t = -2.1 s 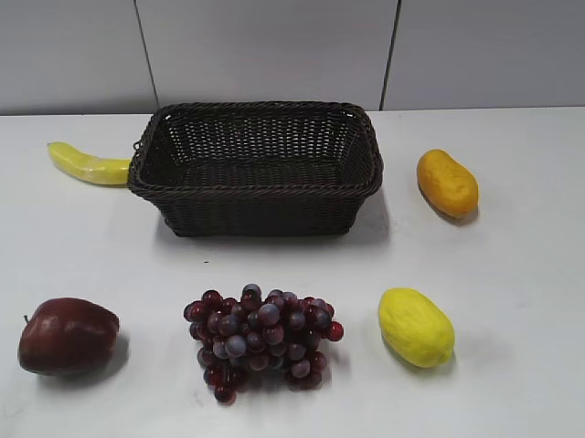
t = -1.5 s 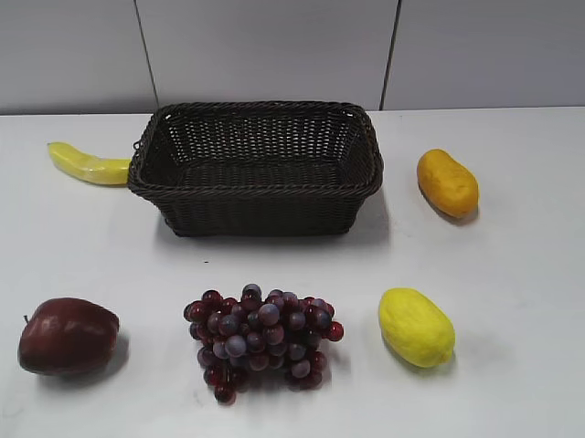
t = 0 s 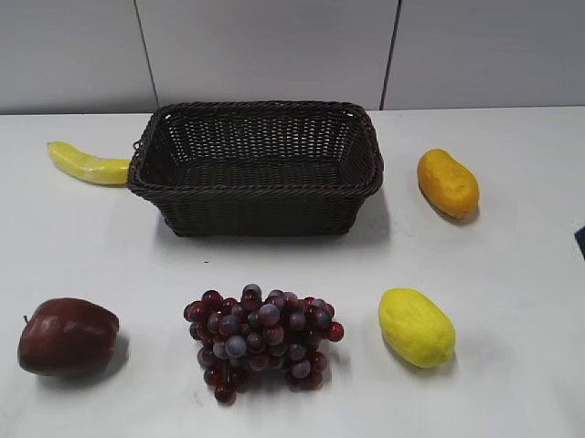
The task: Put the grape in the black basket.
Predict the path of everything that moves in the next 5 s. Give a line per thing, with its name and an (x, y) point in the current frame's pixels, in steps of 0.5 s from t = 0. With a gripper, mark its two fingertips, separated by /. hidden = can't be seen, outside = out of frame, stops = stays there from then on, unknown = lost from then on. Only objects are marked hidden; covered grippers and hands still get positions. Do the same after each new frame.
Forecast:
bunch of purple grapes: (261, 338) (261, 338) (261, 338) (261, 338) (261, 338) (262, 338) (264, 345) (264, 343) (259, 312) (184, 146) (137, 51)
robot's right gripper: outside (505, 228)/(552, 196) (347, 269)/(383, 216) (284, 353)/(280, 274) (252, 352)/(246, 281) (253, 349)/(248, 285) (261, 366)/(256, 306) (262, 356)/(260, 320) (259, 325)/(260, 291) (161, 150)/(170, 116) outside

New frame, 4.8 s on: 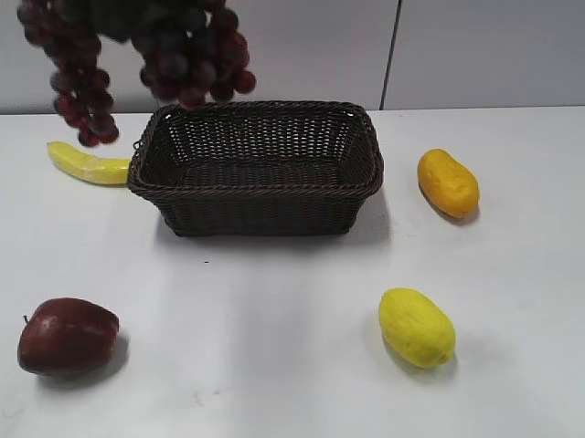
bunch of purple grapes: (137, 51) hidden (227, 34) (237, 146) (237, 159) (245, 162) stops
robot's right gripper: (111, 19)/outside outside (207, 13)/outside (224, 129)/(236, 108) (224, 152)/(244, 119) (219, 116)/(247, 78) (223, 59)/(254, 34) outside outside outside outside

